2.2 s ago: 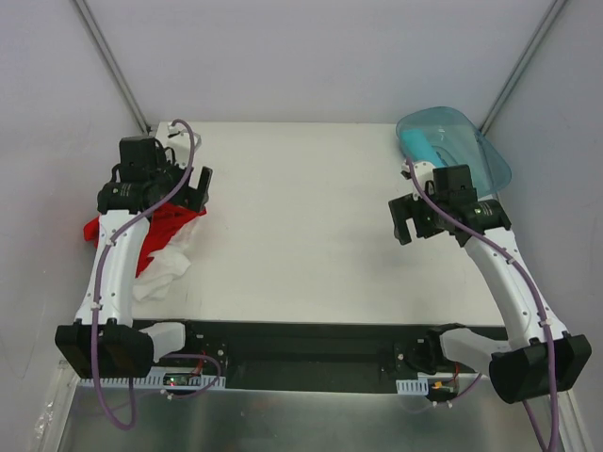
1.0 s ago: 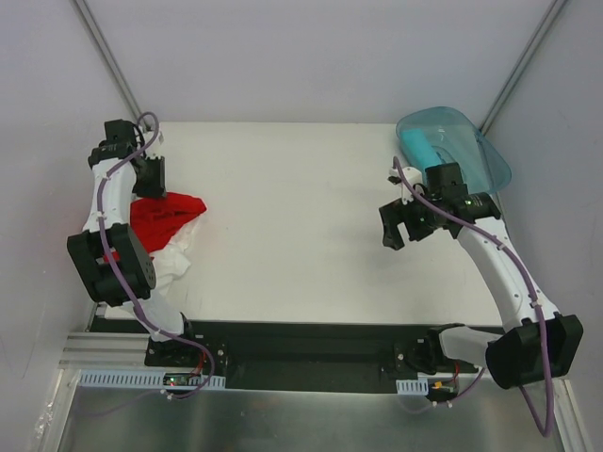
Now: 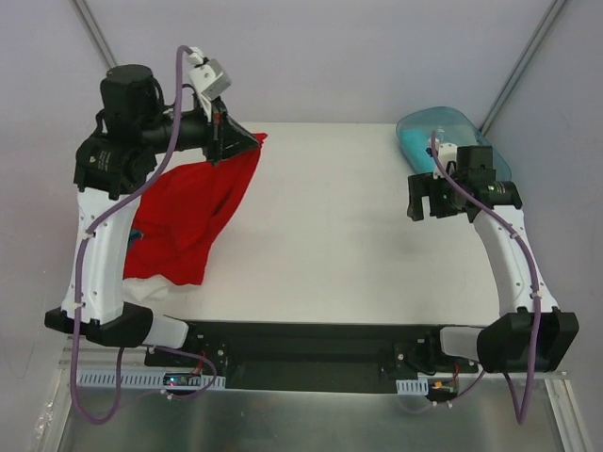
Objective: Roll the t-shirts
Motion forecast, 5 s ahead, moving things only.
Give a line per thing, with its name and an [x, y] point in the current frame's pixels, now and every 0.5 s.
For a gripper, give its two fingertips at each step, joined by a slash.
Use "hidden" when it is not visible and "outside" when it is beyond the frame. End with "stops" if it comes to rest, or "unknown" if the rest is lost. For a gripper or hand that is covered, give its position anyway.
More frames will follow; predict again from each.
red t-shirt: [178, 219] [241, 224] [322, 212] [352, 209] [329, 237] [319, 248] [318, 249] [318, 247] [322, 254] [328, 265] [334, 266]
robot's left gripper: [260, 139]/[261, 140] [343, 155]/[344, 155] [380, 112]/[380, 113] [350, 107]/[351, 109] [241, 211]/[252, 218] [219, 221]/[245, 231] [220, 224]/[245, 232] [215, 216]/[241, 223] [221, 207]/[245, 215] [229, 205]/[251, 213] [280, 234]/[294, 248]
robot's right gripper: [409, 212]/[441, 206] [428, 212]/[463, 210] [436, 219]/[470, 219] [431, 220]/[464, 219] [418, 232]/[448, 231] [370, 254]/[387, 243] [373, 263]/[385, 253] [382, 272]/[382, 272] [382, 222]/[382, 222] [417, 273]/[417, 273] [404, 243]/[421, 230]

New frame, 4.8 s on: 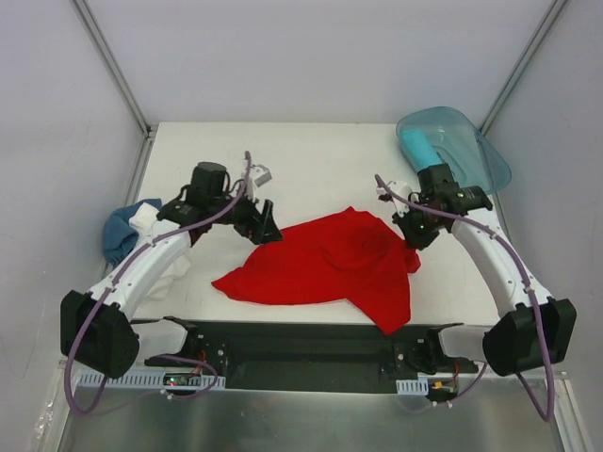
robot's left gripper: [266, 221]/[282, 235] [278, 231]/[291, 247] [271, 235]/[285, 252] [249, 221]/[266, 237] [235, 201]/[255, 221] [220, 205]/[242, 223] [215, 204]/[238, 221] [216, 199]/[239, 216] [279, 223]/[292, 247] [385, 271]/[385, 289] [401, 280]/[402, 299]
robot's right gripper: [409, 245]/[409, 245] [415, 239]/[431, 225] [399, 290]/[410, 279] [379, 261]/[379, 261] [385, 287]/[398, 279] [394, 293]/[408, 284] [394, 274]/[394, 274] [317, 248]/[324, 242] [399, 223]/[416, 220] [465, 222]/[487, 226] [463, 234]/[482, 242]

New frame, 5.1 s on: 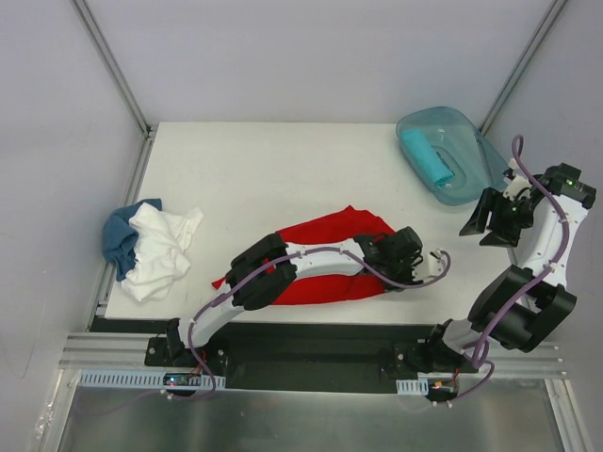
red t-shirt: [326, 262] [321, 258] [321, 251] [321, 251] [321, 251] [323, 250] [334, 238] [343, 229] [337, 241] [339, 238] [348, 209]
robot's left gripper: [401, 280]/[402, 291] [374, 225]/[375, 226] [279, 219]/[291, 229] [251, 219]/[267, 232] [248, 229]/[265, 241] [246, 232]/[263, 243] [231, 239]/[249, 251] [229, 253]/[244, 265] [237, 284]/[239, 301] [230, 292]/[230, 301] [217, 201]/[218, 202]
robot's right gripper: [462, 233]/[480, 242] [459, 221]/[478, 228] [396, 226]/[412, 221] [346, 189]/[355, 185] [333, 208]/[340, 202] [334, 207]/[338, 203] [346, 196]/[346, 196] [384, 150]/[384, 150] [387, 174]/[387, 174] [385, 180]/[385, 180] [439, 129]/[439, 129]

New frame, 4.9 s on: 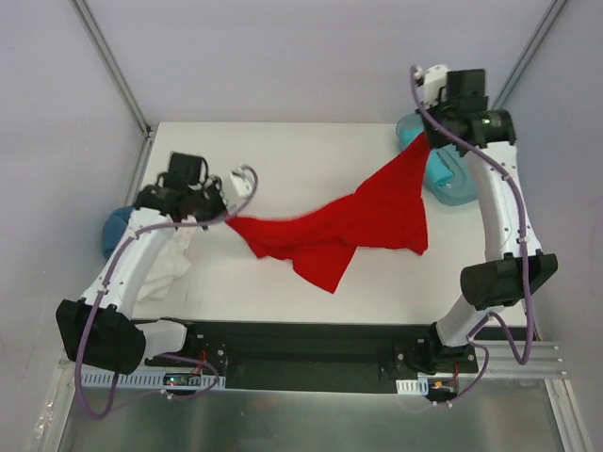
red t-shirt: [351, 219] [345, 187] [349, 176] [321, 231] [317, 241] [316, 209] [341, 224] [337, 230] [320, 261] [317, 255] [315, 244]
robot's left gripper: [222, 215]/[223, 216] [182, 132]/[183, 133] [117, 134]/[119, 135] [27, 136]/[31, 137] [153, 111]/[155, 112] [124, 106]/[126, 107] [64, 133]/[67, 134] [129, 100]/[131, 101] [215, 166]/[216, 167] [220, 163]/[221, 164] [219, 155]/[220, 156]
robot's right gripper: [431, 136]/[431, 136] [486, 95]/[486, 95] [565, 105]/[565, 105] outside [516, 84]/[516, 84] [543, 87]/[543, 87] outside [581, 44]/[581, 44] [414, 139]/[414, 139] [399, 125]/[399, 125] [399, 120]/[399, 120]

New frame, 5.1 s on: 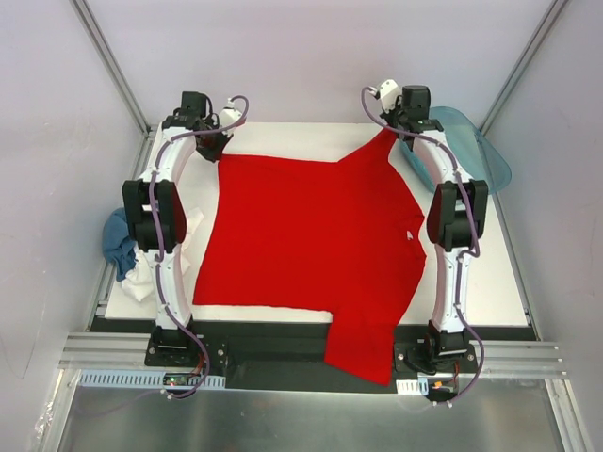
red t-shirt: [315, 242] [315, 247] [315, 257] [315, 264] [315, 267] stops
robot's left gripper: [219, 156]/[220, 157] [217, 164]/[217, 164] [213, 180]/[213, 181] [211, 201]/[211, 202] [206, 224]/[206, 225] [202, 233]/[203, 240] [217, 192]/[218, 193] [227, 206]/[228, 206] [228, 207]/[229, 208] [225, 212]/[226, 212] [225, 212]/[226, 212]
robot's right gripper: [400, 123]/[400, 123] [406, 143]/[406, 143] [411, 195]/[411, 195] [409, 235]/[409, 235] [412, 245]/[412, 245] [410, 268]/[415, 261] [405, 207]/[409, 204] [403, 207]/[407, 205] [407, 205]/[407, 205] [400, 198]/[407, 194] [396, 192]/[399, 189]

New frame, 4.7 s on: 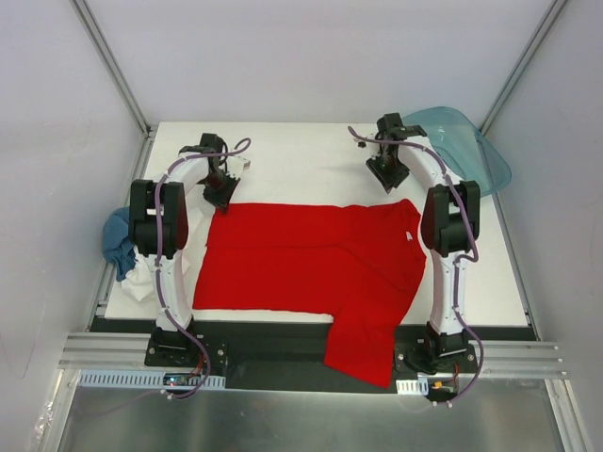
robot's right gripper: [389, 191]/[395, 187] [400, 195]/[403, 193] [394, 201]/[398, 197] [402, 205]/[404, 203] [411, 199]/[411, 199] [409, 201]/[409, 201] [408, 195]/[408, 195] [418, 200]/[423, 200] [403, 190]/[414, 190] [403, 196]/[408, 196] [405, 195]/[405, 195]

